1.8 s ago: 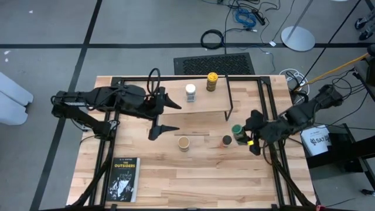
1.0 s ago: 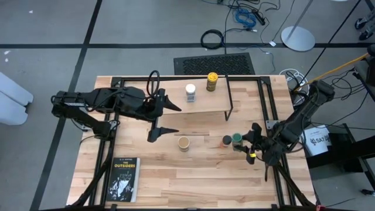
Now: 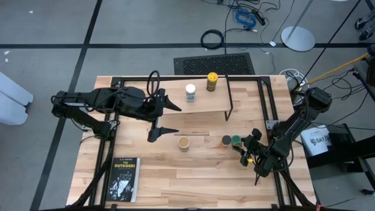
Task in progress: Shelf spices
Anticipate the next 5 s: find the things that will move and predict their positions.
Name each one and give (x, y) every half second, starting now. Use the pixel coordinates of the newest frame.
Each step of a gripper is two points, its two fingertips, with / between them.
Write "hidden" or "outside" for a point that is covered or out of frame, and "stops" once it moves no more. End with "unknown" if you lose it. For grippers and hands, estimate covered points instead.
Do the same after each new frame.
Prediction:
white-lidded spice jar: (190, 93) (190, 93) (190, 93) (190, 93) (190, 93) (190, 93) (190, 93) (190, 93) (190, 93) (190, 93) (184, 101)
robot's left gripper: (182, 110)/(179, 130) (182, 110)/(179, 130) (182, 110)/(179, 130) (184, 111)/(181, 131) (184, 96)/(186, 115) (183, 76)/(187, 92) (190, 82)/(192, 96) (190, 81)/(192, 94) (191, 85)/(193, 97) (191, 88)/(192, 95) (187, 95)/(188, 102)
robot's right gripper: (233, 146)/(236, 140) (233, 146)/(237, 139) (233, 146)/(237, 139) (233, 146)/(237, 138) (234, 141)/(239, 133) (233, 138)/(238, 129) (231, 141)/(236, 132) (232, 144)/(236, 134) stops

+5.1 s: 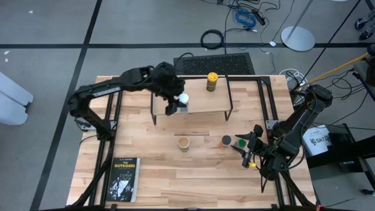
white-lidded spice jar: (183, 103) (174, 130) (169, 147) (170, 147) (173, 148) stops
robot's left gripper: (185, 99)/(185, 106) (173, 125)/(174, 134) (173, 143)/(175, 152) (170, 141)/(172, 149) (173, 142)/(175, 150) (174, 142)/(176, 151) (175, 138)/(177, 151) (177, 136)/(180, 149) (179, 131)/(183, 143) stops
robot's right gripper: (232, 145)/(235, 136) (232, 145)/(235, 136) (231, 145)/(235, 136) (231, 143)/(235, 133) (230, 142)/(234, 132) (230, 142)/(234, 132) (230, 141)/(234, 132) (225, 126)/(231, 117) (227, 87)/(231, 77) (213, 78)/(214, 65) (209, 80)/(209, 69)

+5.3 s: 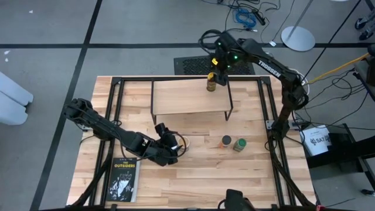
yellow-lidded spice jar: (212, 81) (213, 80) (213, 80) (213, 87) (211, 100) (206, 122) (202, 139) (199, 145) (197, 144) stops
robot's left gripper: (178, 132)/(182, 145) (178, 133)/(182, 145) (178, 132)/(182, 145) (178, 132)/(182, 144) (173, 129)/(179, 142) (171, 134)/(176, 148) (168, 141)/(172, 156) stops
robot's right gripper: (210, 81)/(210, 70) (212, 81)/(213, 71) (213, 81)/(213, 74) (213, 85)/(214, 77) (213, 101)/(213, 92) (207, 123)/(207, 114) (203, 144)/(203, 134) (198, 145)/(199, 136) (195, 144)/(197, 136) (195, 145)/(197, 136) (195, 148)/(197, 140)

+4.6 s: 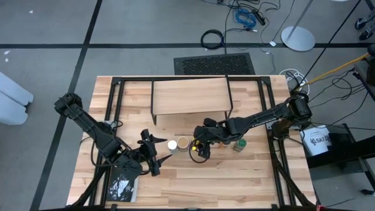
robot's left gripper: (168, 140)/(172, 155) (168, 140)/(172, 155) (168, 140)/(172, 155) (168, 140)/(172, 155) (168, 139)/(173, 153) (170, 127)/(175, 142) (173, 129)/(177, 145) (180, 136)/(183, 152) (194, 136)/(195, 153) (208, 126)/(207, 139) (210, 120)/(209, 129)
robot's right gripper: (195, 145)/(197, 136) (195, 148)/(196, 140) (193, 148)/(194, 139) (190, 149)/(191, 136) (189, 145)/(190, 131) (209, 139)/(211, 124) (230, 150)/(234, 136) (240, 155)/(241, 148) (245, 145)/(245, 143) (248, 140)/(248, 139) (242, 134)/(243, 133)

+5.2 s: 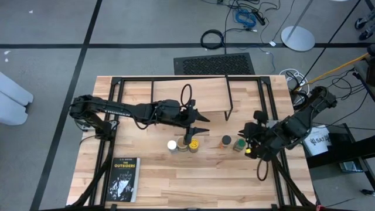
orange spice jar with black lid: (225, 142) (225, 142) (225, 142) (225, 142) (224, 142) (223, 141) (219, 133) (215, 120) (210, 107) (211, 100) (212, 93)
robot's left gripper: (209, 121)/(209, 130) (203, 123)/(202, 132) (202, 125)/(201, 134) (202, 125)/(201, 134) (202, 125)/(201, 134) (200, 126)/(199, 134) (195, 123)/(195, 132) (191, 115)/(192, 123) (190, 110)/(192, 119) (192, 108)/(194, 117) (191, 103)/(193, 111)
robot's right gripper: (239, 134)/(239, 133) (229, 141)/(231, 133) (226, 143)/(229, 131) (223, 145)/(226, 133) (223, 145)/(226, 135) (222, 142)/(223, 135) (214, 134)/(215, 126) (212, 111)/(214, 103) (212, 108)/(214, 100) (212, 108)/(213, 99) (215, 95)/(217, 86)

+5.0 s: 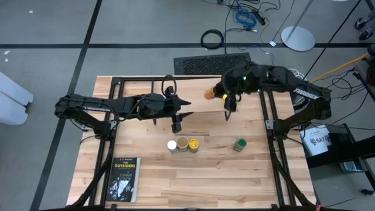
orange spice jar with black lid: (212, 93) (208, 85) (207, 84) (207, 85) (201, 90) (199, 92) stops
robot's left gripper: (191, 103)/(193, 111) (185, 100)/(187, 108) (182, 100)/(184, 109) (181, 101)/(183, 110) (177, 98)/(180, 106) (177, 96)/(180, 105) (178, 98)/(181, 106) (184, 99)/(186, 107) (185, 86)/(189, 99) (194, 86)/(196, 99) (195, 81)/(199, 96)
robot's right gripper: (215, 95)/(217, 86) (211, 84)/(213, 76) (207, 81)/(208, 73) (207, 83)/(208, 76) (200, 90)/(201, 82) (197, 93)/(198, 86) (198, 95)/(199, 88) (197, 96)/(198, 85) (210, 96)/(211, 83) (219, 110)/(220, 96) (221, 113)/(223, 101)

